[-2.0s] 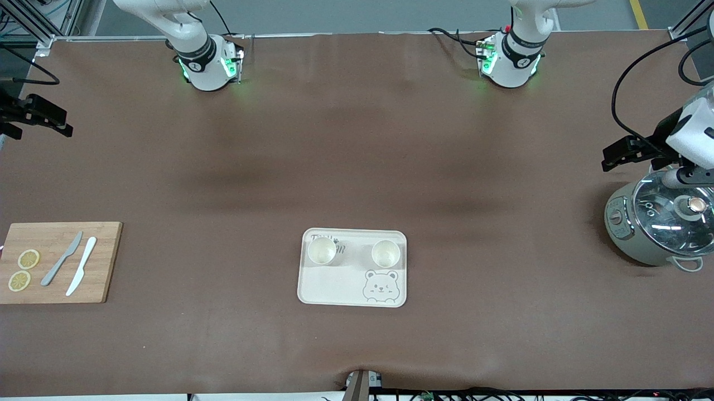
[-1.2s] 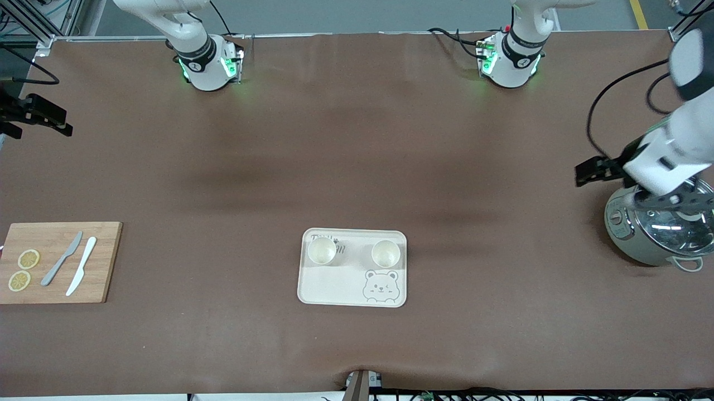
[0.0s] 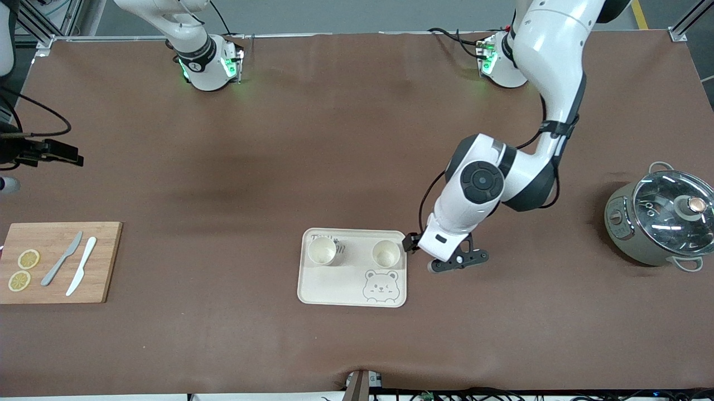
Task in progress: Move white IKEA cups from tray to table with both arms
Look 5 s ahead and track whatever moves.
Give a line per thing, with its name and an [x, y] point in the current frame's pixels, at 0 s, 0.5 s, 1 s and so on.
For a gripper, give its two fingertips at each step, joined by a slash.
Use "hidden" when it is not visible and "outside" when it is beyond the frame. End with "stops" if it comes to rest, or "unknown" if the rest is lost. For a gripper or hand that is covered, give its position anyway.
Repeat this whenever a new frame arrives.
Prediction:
white cup: [322, 251] [322, 251] [322, 251] [322, 251] [322, 251] [322, 251] [323, 250] [323, 249] [312, 249] [302, 248] [234, 235]
white cup: [386, 253] [386, 253] [386, 253] [388, 251] [394, 251] [413, 255] [464, 250] [517, 239] [518, 231] [520, 223] [522, 221]
robot's left gripper: [411, 251]/[443, 244] [389, 262]/[419, 255] [381, 251]/[410, 244] [388, 250]/[408, 245] [398, 251]/[400, 251] [422, 258]/[424, 258] [474, 249]/[475, 249] [536, 235]/[537, 234] [530, 222]/[531, 222] [522, 222]/[531, 222] [535, 232]/[566, 230]
robot's right gripper: [39, 163]/[81, 162] [52, 186]/[91, 186] [93, 209]/[126, 212] [155, 214]/[187, 222] [210, 226]/[238, 238] [259, 232]/[283, 246] [293, 243]/[308, 252] [306, 239]/[321, 247] [321, 242]/[322, 243] [300, 244]/[300, 245] [221, 232]/[222, 232]

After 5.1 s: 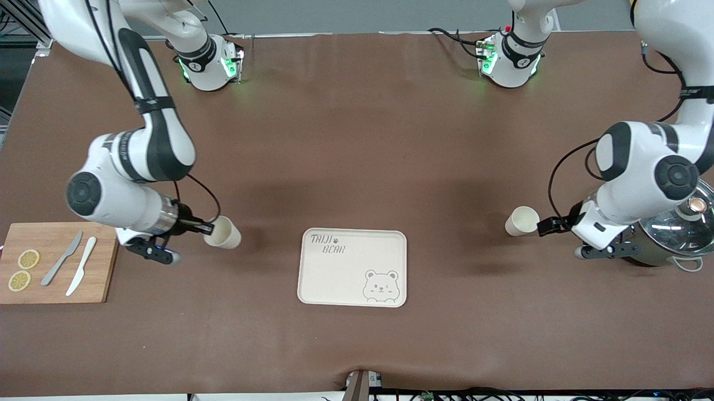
white cup: [223, 233] [171, 213] [161, 203] stops
robot's left gripper: [540, 232]/[572, 229] [561, 231]/[596, 227] [567, 224]/[604, 220] [593, 215]/[632, 209] [605, 213]/[645, 206] [609, 212]/[650, 205] [617, 205]/[659, 198] [632, 174]/[679, 166] [631, 150]/[677, 141] [607, 149]/[652, 143] [610, 135]/[657, 131]
robot's right gripper: [211, 229]/[212, 229] [158, 211]/[159, 211] [148, 201]/[148, 201] [149, 196]/[150, 196] [140, 195]/[157, 197] [103, 197]/[132, 198] [44, 196]/[78, 196] [39, 183]/[79, 178] [8, 151]/[52, 150] outside/[45, 126] outside/[32, 124]

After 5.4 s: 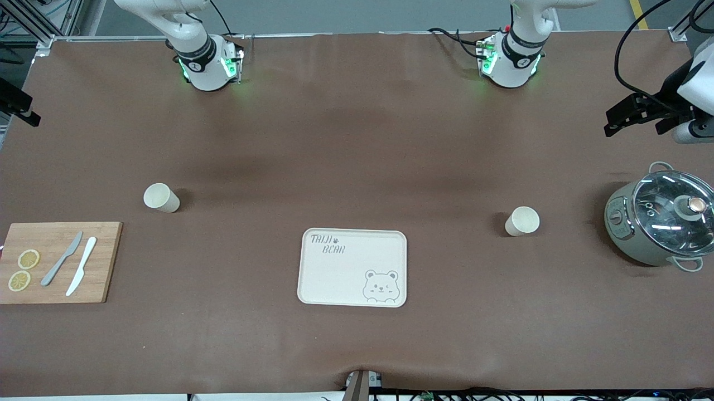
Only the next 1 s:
robot's right gripper: outside/[37, 123] [4, 120]/[50, 121] [13, 118]/[57, 121]

